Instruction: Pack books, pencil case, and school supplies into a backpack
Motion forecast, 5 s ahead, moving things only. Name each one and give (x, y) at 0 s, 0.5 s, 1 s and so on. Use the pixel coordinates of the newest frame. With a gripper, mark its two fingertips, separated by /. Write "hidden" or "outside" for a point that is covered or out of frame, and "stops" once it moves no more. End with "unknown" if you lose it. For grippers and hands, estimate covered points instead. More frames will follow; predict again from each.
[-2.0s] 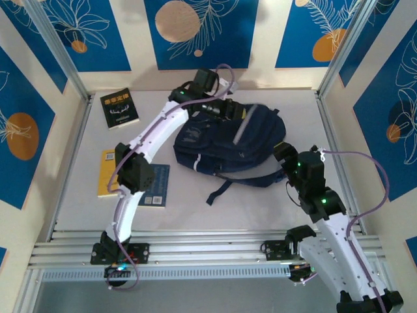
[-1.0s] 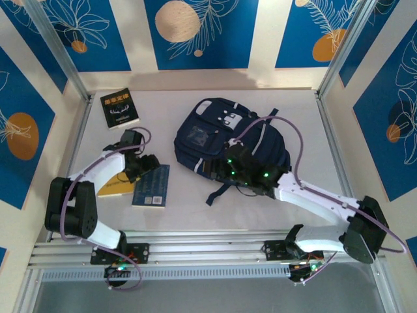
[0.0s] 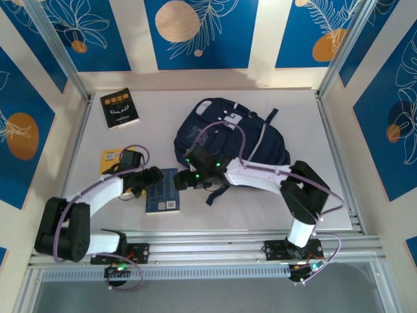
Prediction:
blue book: (162, 191) (167, 192) (173, 193) (176, 194) (173, 192) (171, 188) (172, 179) (173, 171) (179, 161) stops
left gripper: (149, 188)/(142, 194) (154, 191)/(146, 199) (164, 194)/(153, 204) (169, 194)/(159, 203) (167, 190)/(161, 197) (165, 185)/(161, 191) (165, 179)/(161, 185) (164, 173)/(161, 179) (166, 166)/(161, 179) (170, 161)/(163, 177) (169, 156)/(164, 171)
right gripper: (177, 181)/(180, 188) (178, 182)/(187, 187) (180, 183)/(191, 186) (180, 183)/(192, 186) (180, 179)/(194, 182) (181, 173)/(195, 178) (183, 171)/(195, 177) (185, 169)/(194, 176) (192, 163)/(198, 171) stops

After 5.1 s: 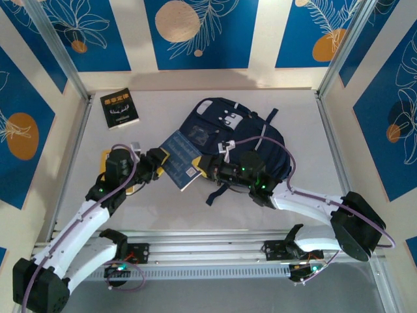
blue book: (180, 160) (180, 160) (183, 159) (186, 158) (187, 163) (187, 162) (232, 155) (292, 159) (306, 158) (304, 158) (298, 158)
left gripper: (169, 155)/(164, 170) (166, 154)/(162, 166) (168, 154)/(164, 164) (171, 155)/(168, 166) (173, 158)/(170, 166) (173, 158)/(170, 166) (198, 142)/(201, 152) (252, 136)/(251, 143) (265, 144)/(263, 151) (266, 148)/(264, 153) (256, 137)/(254, 142)
right gripper: (192, 162)/(197, 169) (194, 161)/(201, 174) (193, 160)/(202, 178) (194, 158)/(202, 172) (194, 161)/(199, 169) (195, 163)/(199, 170) (236, 156)/(239, 163) (286, 163)/(285, 171) (298, 163)/(295, 173) (296, 164)/(293, 173) (291, 164)/(290, 172)

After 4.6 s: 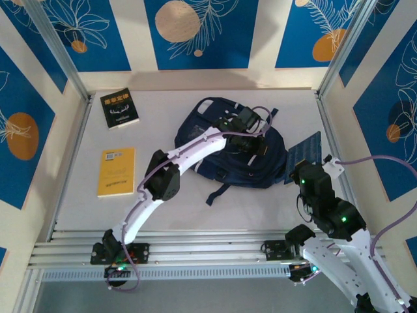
navy blue backpack: (231, 143) (230, 143) (229, 143) (227, 143) (226, 147) (225, 148) (224, 147) (223, 147) (222, 147) (218, 151) (215, 155)
blue book: (304, 158) (296, 158) (289, 158) (267, 157) (249, 155) (238, 153) hidden hidden hidden hidden hidden
left gripper: (267, 149)/(264, 153) (253, 134)/(251, 139) (240, 120)/(238, 125) (230, 112)/(229, 117) (228, 113)/(227, 117) (227, 113)/(226, 116) (224, 111)/(223, 115) (219, 109)/(219, 112) (215, 107)/(215, 110) (212, 114)/(212, 117) (199, 114)/(198, 118)
right gripper: (296, 164)/(293, 173) (290, 164)/(289, 172) (285, 164)/(285, 172) (270, 161)/(272, 167) (257, 155)/(261, 163) (247, 154)/(252, 162) (239, 151)/(244, 160) (233, 146)/(237, 156) (226, 142)/(230, 153) (238, 146)/(243, 157) (247, 150)/(253, 160)

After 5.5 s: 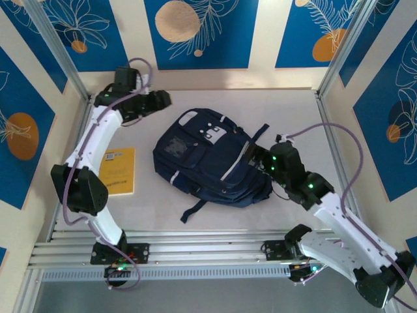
navy blue backpack: (212, 158) (212, 158) (212, 158) (212, 158) (212, 158) (212, 158) (212, 158) (212, 158) (205, 161) (199, 163) (222, 141)
black book with orange title: (119, 109) (119, 109) (119, 109) (122, 113) (127, 121) (132, 129) (132, 129) (128, 130) (130, 130) (131, 130) (139, 131)
left gripper: (169, 98)/(167, 105) (129, 106)/(123, 112) (128, 115)/(121, 119) (129, 120)/(122, 123) (133, 124)/(126, 129) (139, 130)/(129, 135) (151, 131)/(137, 132) (149, 134)/(137, 136) (148, 135)/(137, 137) (147, 136)/(138, 138) (155, 136)/(147, 139)
right gripper: (245, 149)/(250, 160) (220, 153)/(223, 161) (214, 154)/(218, 162) (215, 152)/(218, 162) (214, 153)/(218, 163) (211, 156)/(216, 165) (211, 157)/(215, 166) (212, 156)/(217, 166) (186, 163)/(192, 171) (160, 171)/(167, 175) (206, 155)/(215, 162)

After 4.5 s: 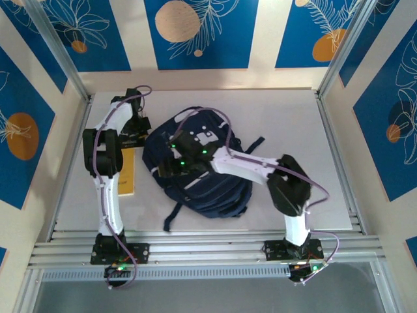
navy blue backpack: (199, 163) (222, 141) (238, 128) (240, 129) stops
black book with orange title: (131, 130) (139, 131) (149, 134) (165, 139) (173, 143) (173, 143) (173, 142) (174, 140) (174, 137) stops
yellow book: (117, 173) (118, 174) (120, 175) (123, 178) stops
left gripper: (147, 136)/(138, 138) (155, 136)/(147, 139) (164, 137)/(155, 140) (172, 137)/(164, 141) (175, 137)/(167, 142) (173, 138)/(166, 143) (170, 138)/(162, 145) (167, 138)/(158, 147) (164, 138)/(154, 149) (163, 136)/(155, 146) (163, 133)/(156, 142)
right gripper: (160, 171)/(167, 175) (206, 155)/(215, 162) (227, 145)/(237, 153) (212, 145)/(220, 154) (194, 153)/(203, 160) (173, 149)/(187, 156) (171, 144)/(184, 152) (174, 143)/(187, 151) (178, 141)/(189, 149) (180, 138)/(191, 148) (182, 135)/(193, 147)

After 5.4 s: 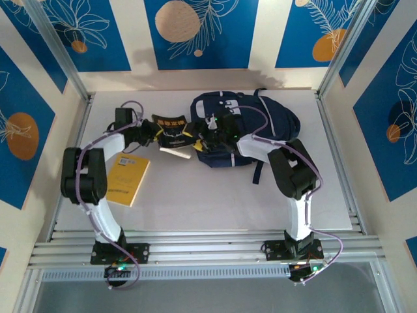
navy blue backpack: (242, 128) (242, 128) (242, 128) (242, 128) (242, 128) (242, 128) (242, 128) (240, 128) (209, 132) (201, 133) (201, 133)
black book with orange title: (174, 135) (160, 128) (160, 125) (172, 126) (185, 127) (209, 129) (277, 135) (291, 140) (287, 141) (283, 142) (279, 143)
left gripper: (162, 130)/(158, 138) (152, 124)/(148, 130) (154, 122)/(151, 128) (162, 124)/(161, 131) (167, 127)/(170, 133) (181, 128)/(184, 136) (232, 128)/(217, 140) (232, 134)/(214, 142) (195, 129)/(179, 133) (197, 132)/(186, 135) (210, 136)/(204, 141)
right gripper: (183, 132)/(194, 147) (179, 137)/(194, 154) (171, 137)/(184, 158) (178, 136)/(187, 156) (194, 137)/(201, 150) (219, 139)/(224, 147) (277, 145)/(280, 153) (289, 149)/(292, 157) (287, 149)/(290, 157) (284, 151)/(288, 158) (282, 152)/(286, 160)

